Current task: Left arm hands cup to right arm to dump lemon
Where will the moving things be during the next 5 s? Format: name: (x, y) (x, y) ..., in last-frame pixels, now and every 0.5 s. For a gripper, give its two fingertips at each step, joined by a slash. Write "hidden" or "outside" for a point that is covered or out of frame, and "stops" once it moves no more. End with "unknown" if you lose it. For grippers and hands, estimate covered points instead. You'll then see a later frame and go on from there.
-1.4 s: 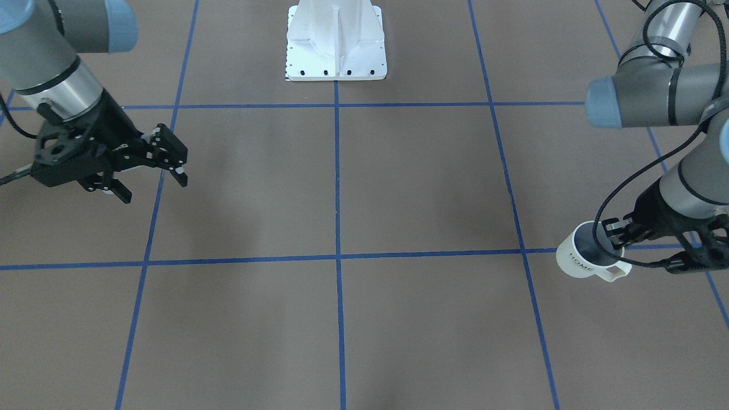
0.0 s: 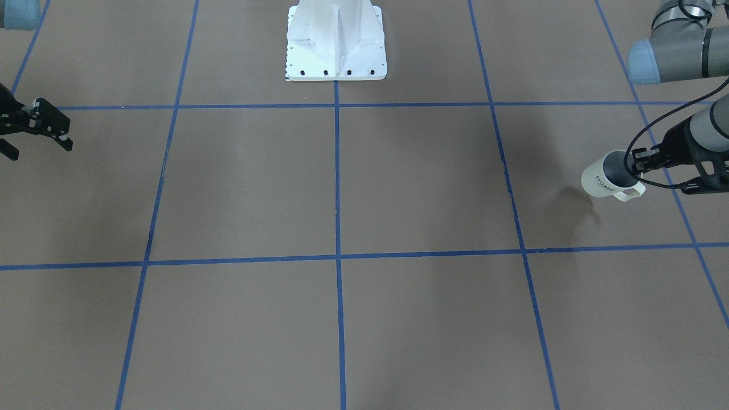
white mug: (613, 175) (605, 173) (597, 171) stops
robot's left gripper: (636, 171)/(634, 171) (623, 169)/(621, 169) (627, 167)/(606, 167) (669, 169)/(625, 165) outside/(724, 169) outside outside outside outside stops
robot's right gripper: (71, 148)/(22, 157) (71, 146)/(21, 156) (61, 147)/(11, 156) (11, 145)/outside outside outside outside outside outside outside outside

